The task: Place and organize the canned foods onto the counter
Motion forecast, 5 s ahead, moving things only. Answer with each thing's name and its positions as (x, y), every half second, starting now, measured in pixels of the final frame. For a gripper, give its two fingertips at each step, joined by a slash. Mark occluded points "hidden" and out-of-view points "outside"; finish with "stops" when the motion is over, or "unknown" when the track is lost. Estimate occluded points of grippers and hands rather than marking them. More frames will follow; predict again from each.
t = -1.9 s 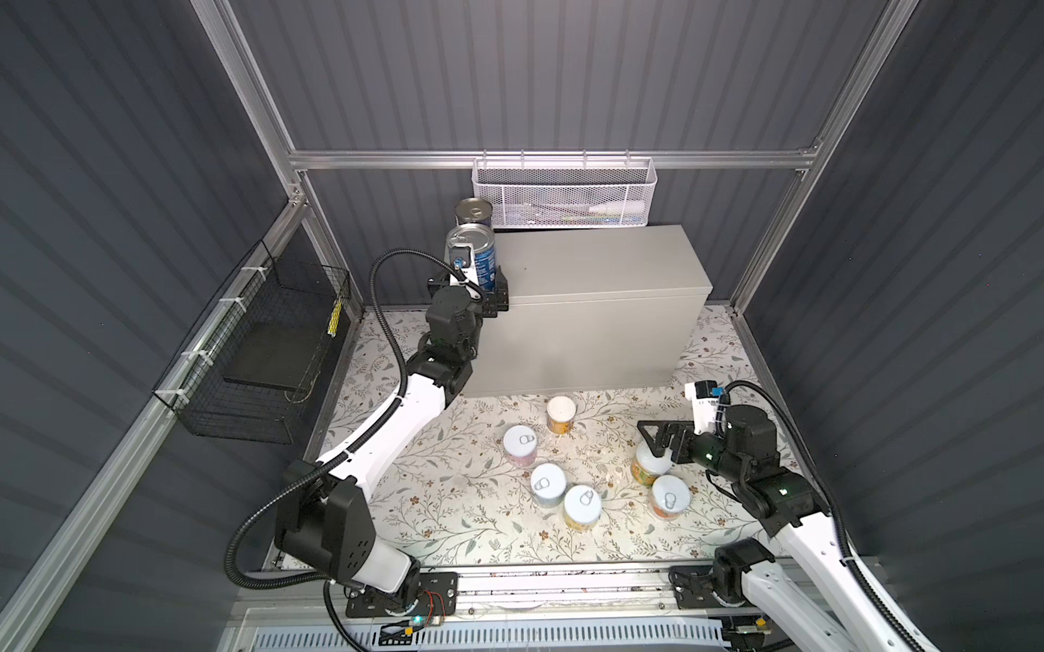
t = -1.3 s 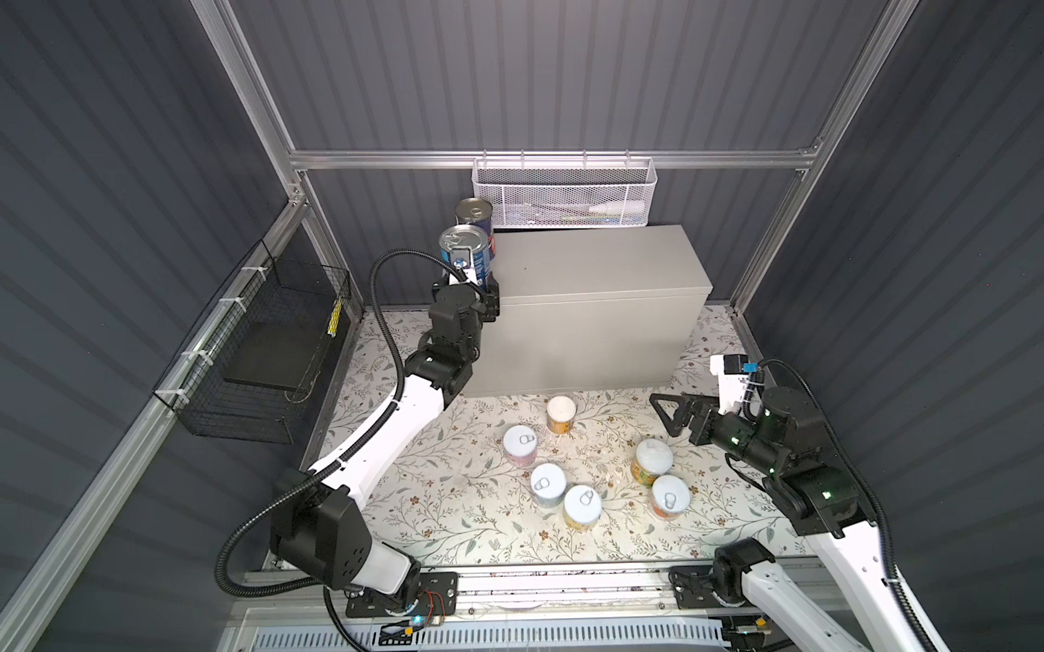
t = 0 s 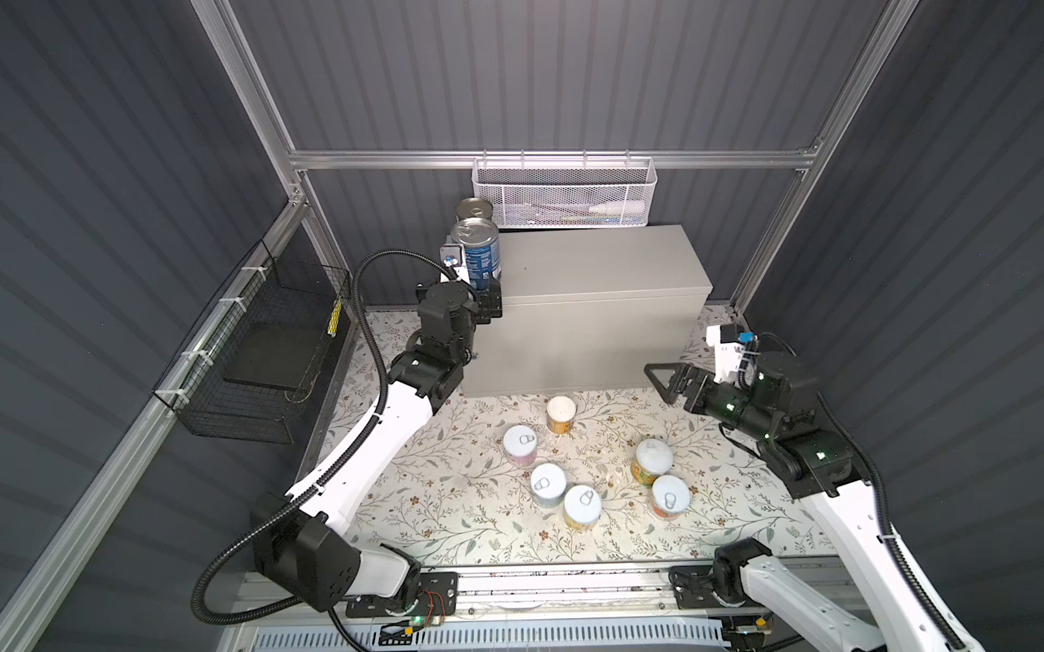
robot's left gripper: (439, 277)/(489, 276) (443, 269)/(493, 270) (426, 280)/(478, 280) (429, 326)/(476, 328) (415, 344)/(464, 346) (422, 351)/(471, 353) (453, 372)/(499, 378) (455, 401)/(501, 406) (457, 410)/(502, 414) (464, 414)/(508, 418) (468, 414)/(511, 418)
robot's right gripper: (646, 371)/(673, 374) (641, 356)/(665, 358) (654, 334)/(675, 336) (652, 329)/(670, 330) (661, 331)/(680, 330) (659, 326)/(682, 330) (654, 364)/(687, 368) (651, 406)/(689, 409) (645, 419)/(681, 422) (641, 435)/(676, 438) (634, 449)/(669, 449)

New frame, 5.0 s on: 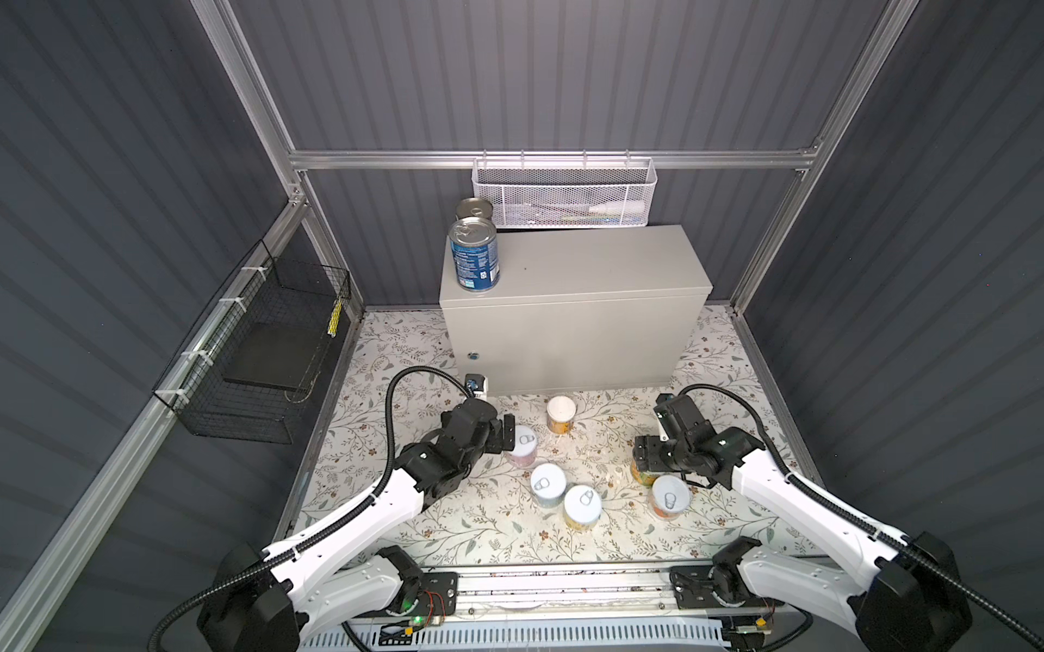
yellow-labeled can: (651, 463) (648, 463) (646, 463) (628, 454) (610, 447) (602, 447) (602, 448) (603, 451) (604, 453) (599, 448) (592, 439)
robot's left gripper: (468, 414)/(511, 418) (467, 419)/(510, 422) (470, 418)/(512, 422) (483, 420)/(524, 428) (523, 425)/(556, 443) (561, 441)/(587, 469) (590, 437)/(613, 467) (600, 441)/(618, 466) (603, 438)/(621, 462) (597, 432)/(618, 452) (585, 428)/(609, 447)
robot's right gripper: (634, 450)/(668, 449) (629, 454)/(663, 453) (632, 457)/(664, 455) (617, 449)/(647, 448) (602, 437)/(630, 435) (595, 438)/(621, 435) (590, 444)/(614, 440) (593, 442)/(616, 440) (595, 438)/(618, 437) (591, 433)/(615, 431) (586, 429)/(610, 428)

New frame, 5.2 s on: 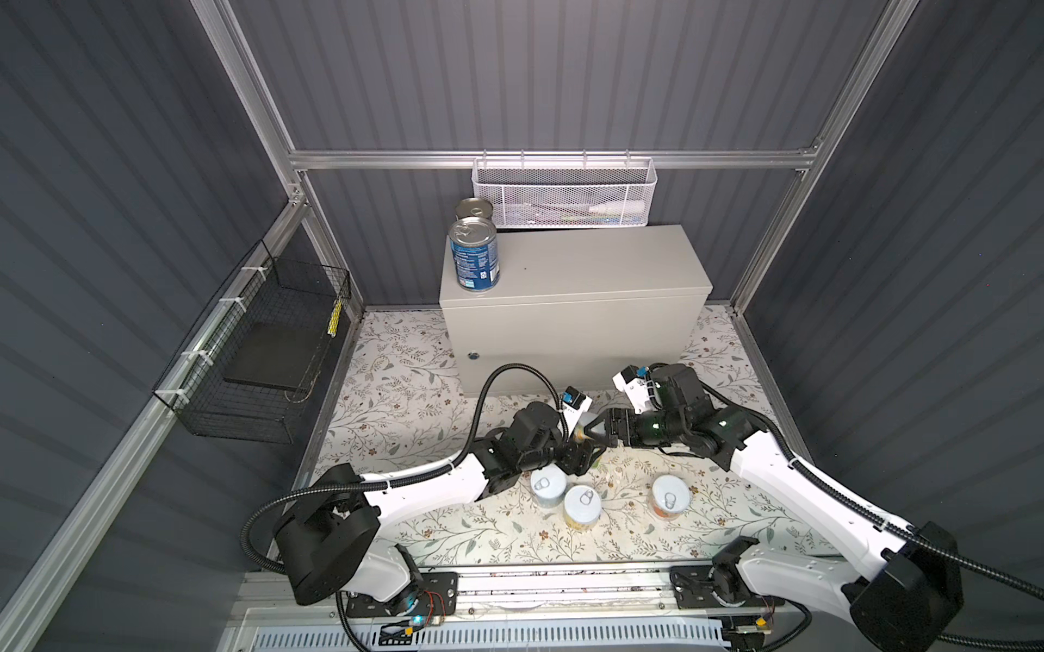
yellow-labeled can: (589, 435) (583, 429) (578, 419) (585, 410) (608, 393) (636, 344) (624, 294) (588, 253) (569, 242) (553, 239) (538, 236)
robot's left gripper: (580, 428)/(605, 446) (571, 426)/(596, 444) (566, 411)/(593, 431) (567, 402)/(594, 422) (592, 394)/(620, 412) (622, 334)/(653, 357) (613, 278)/(649, 300) (554, 235)/(591, 247) (548, 234)/(583, 244) (534, 230)/(568, 236) (525, 224)/(559, 227)
robot's right gripper: (585, 429)/(609, 429) (589, 434)/(615, 435) (605, 434)/(633, 441) (624, 440)/(654, 448) (627, 451)/(657, 460) (625, 454)/(652, 462) (624, 456)/(652, 463) (629, 463)/(656, 469) (630, 468)/(657, 475) (632, 475)/(662, 480) (631, 476)/(663, 479)

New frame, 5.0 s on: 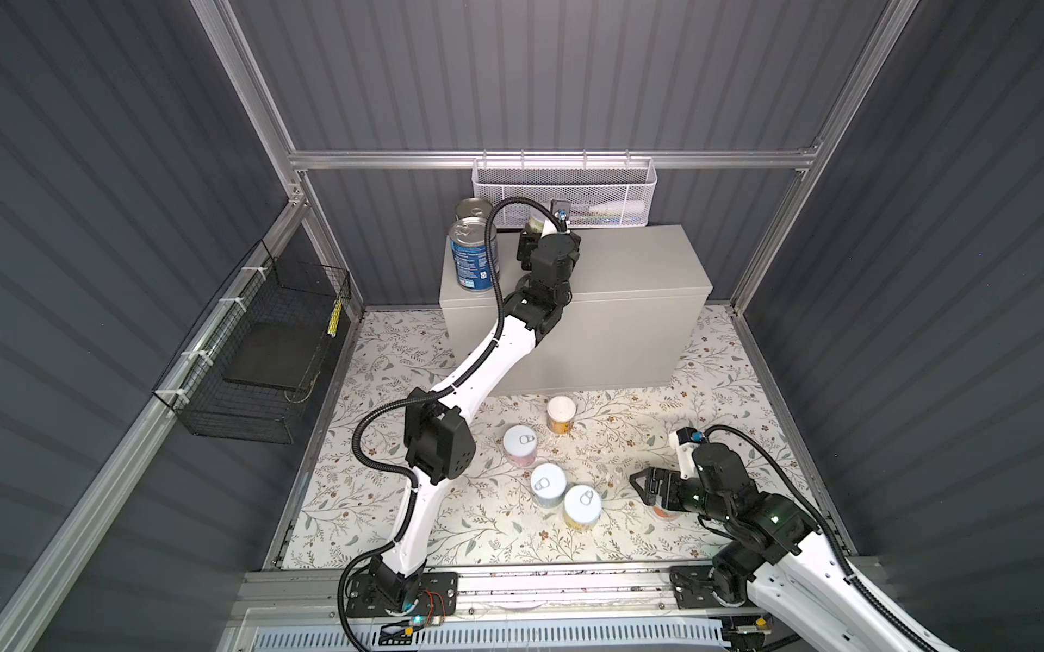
orange and white pull-tab can: (669, 497) (669, 497) (669, 497) (669, 497) (669, 497) (669, 497) (668, 497) (666, 496) (664, 494) (657, 487) (645, 479)
robot's left gripper: (525, 224)/(559, 227) (522, 227)/(566, 231) (552, 235)/(598, 244) (567, 253)/(615, 264) (555, 281)/(611, 292) (513, 347)/(566, 362) (506, 378)/(553, 395) (516, 389)/(560, 411) (526, 404)/(566, 431) (532, 407)/(571, 434) (536, 410)/(574, 438)
robot's right gripper: (631, 476)/(663, 479) (630, 468)/(664, 469) (640, 463)/(677, 467) (650, 466)/(688, 476) (654, 467)/(693, 478) (652, 473)/(692, 484) (649, 484)/(684, 494) (648, 486)/(680, 496) (648, 483)/(679, 495) (641, 477)/(671, 488) (631, 469)/(661, 478)

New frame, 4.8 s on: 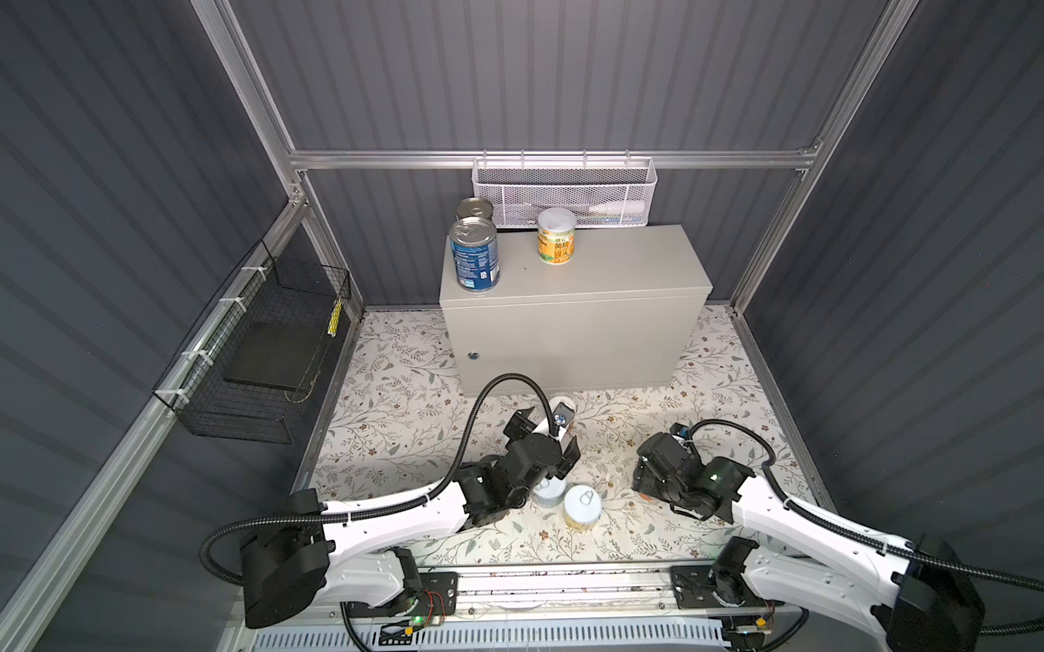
orange and white pull-tab can: (651, 482) (636, 474) (628, 473) (624, 473) (620, 470) (615, 463) (608, 451) (606, 450) (603, 453) (601, 459) (599, 464)
robot's left gripper: (535, 410)/(574, 438) (538, 414)/(576, 442) (538, 416)/(576, 443) (539, 416)/(576, 443) (545, 417)/(582, 447) (552, 424)/(586, 456) (570, 435)/(599, 476) (579, 444)/(604, 487) (582, 440)/(608, 482) (584, 435)/(612, 474) (586, 437)/(612, 473)
robot's right gripper: (635, 471)/(665, 482) (619, 464)/(649, 472) (610, 460)/(639, 468) (609, 462)/(638, 468) (607, 459)/(635, 465) (599, 449)/(625, 455) (602, 435)/(626, 442) (598, 433)/(620, 443) (598, 436)/(619, 447) (595, 443)/(615, 453) (591, 448)/(611, 458)

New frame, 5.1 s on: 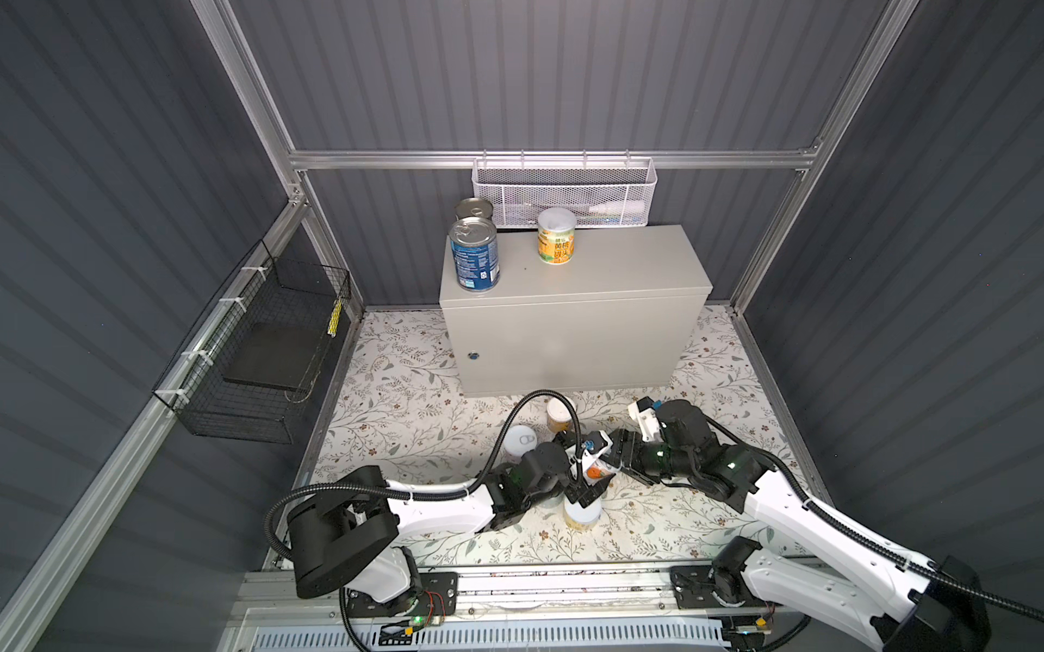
orange and white pull-tab can: (599, 465) (599, 463) (597, 461) (573, 443) (573, 443) (573, 443) (590, 409) (615, 373) (633, 314) (591, 262) (561, 248)
robot's left gripper: (586, 437)/(612, 473) (590, 441)/(610, 469) (590, 441)/(610, 469) (567, 430)/(589, 455) (565, 432)/(586, 456) (564, 431)/(587, 454) (578, 399)/(605, 419) (605, 366)/(633, 387) (620, 299)/(654, 319) (564, 250)/(600, 259) (535, 242)/(571, 246)
robot's right gripper: (591, 449)/(610, 459) (590, 447)/(609, 457) (589, 446)/(608, 457) (583, 449)/(600, 457) (585, 447)/(605, 456) (609, 446)/(637, 458) (640, 449)/(668, 461) (652, 458)/(681, 464) (639, 465)/(668, 471) (636, 467)/(662, 470) (629, 470)/(653, 474)

